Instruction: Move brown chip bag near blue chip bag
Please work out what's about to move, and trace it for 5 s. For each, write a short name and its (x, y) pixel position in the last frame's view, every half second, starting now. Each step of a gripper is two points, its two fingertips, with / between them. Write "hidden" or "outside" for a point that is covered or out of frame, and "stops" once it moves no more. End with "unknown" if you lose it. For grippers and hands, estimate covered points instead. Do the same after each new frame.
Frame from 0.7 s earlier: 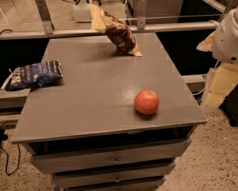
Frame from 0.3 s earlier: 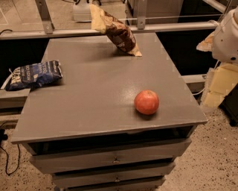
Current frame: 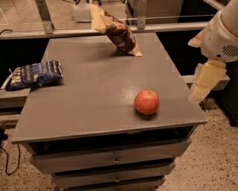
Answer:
brown chip bag: (116, 32) (116, 32) (116, 32) (115, 32) (115, 32) (114, 32) (113, 33) (106, 31) (91, 27) (76, 26) (64, 33)
robot gripper: (193, 101)/(189, 44) (167, 82)/(169, 31) (146, 67)/(150, 22) (130, 57)/(136, 18) (123, 51)/(130, 21) (116, 44)/(123, 24) (115, 38)/(120, 28) (110, 33)/(115, 22) (98, 29)/(103, 16) (84, 29)/(90, 15) (73, 35)/(79, 22)

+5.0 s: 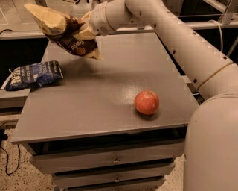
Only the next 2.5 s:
brown chip bag: (64, 33) (60, 40) (58, 44) (57, 47) stops
robot gripper: (73, 35)/(79, 22) (69, 43)/(75, 30) (66, 47)/(73, 34) (65, 58)/(73, 28) (75, 61)/(81, 22) (86, 60)/(90, 17)

